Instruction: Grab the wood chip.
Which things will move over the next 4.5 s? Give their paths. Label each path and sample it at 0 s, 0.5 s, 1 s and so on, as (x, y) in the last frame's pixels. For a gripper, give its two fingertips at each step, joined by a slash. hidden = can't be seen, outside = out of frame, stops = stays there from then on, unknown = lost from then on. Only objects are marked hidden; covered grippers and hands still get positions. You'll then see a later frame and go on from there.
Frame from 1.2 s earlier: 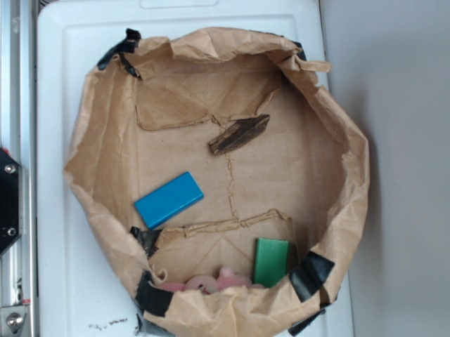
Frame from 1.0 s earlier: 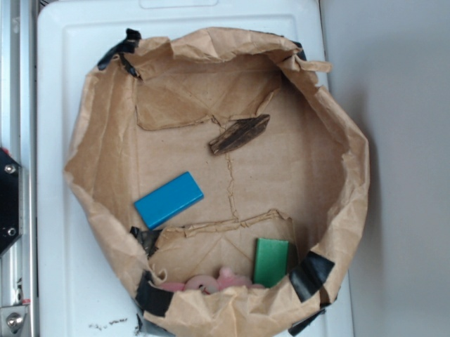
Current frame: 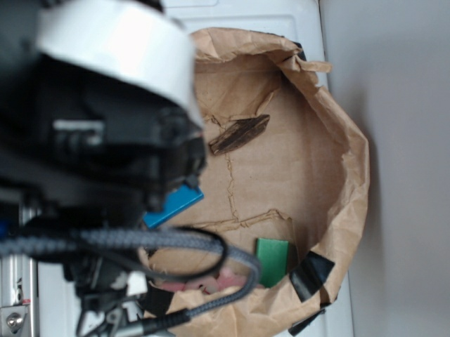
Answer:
robot's right gripper: (112, 165)/(128, 277) (187, 153)/(205, 247) (246, 121)/(266, 194) (240, 106)/(270, 173) (247, 117)/(272, 181) (255, 130)/(275, 192) (257, 128)/(278, 188) (257, 124)/(281, 180) (228, 110)/(248, 167) (240, 131)/(258, 173)

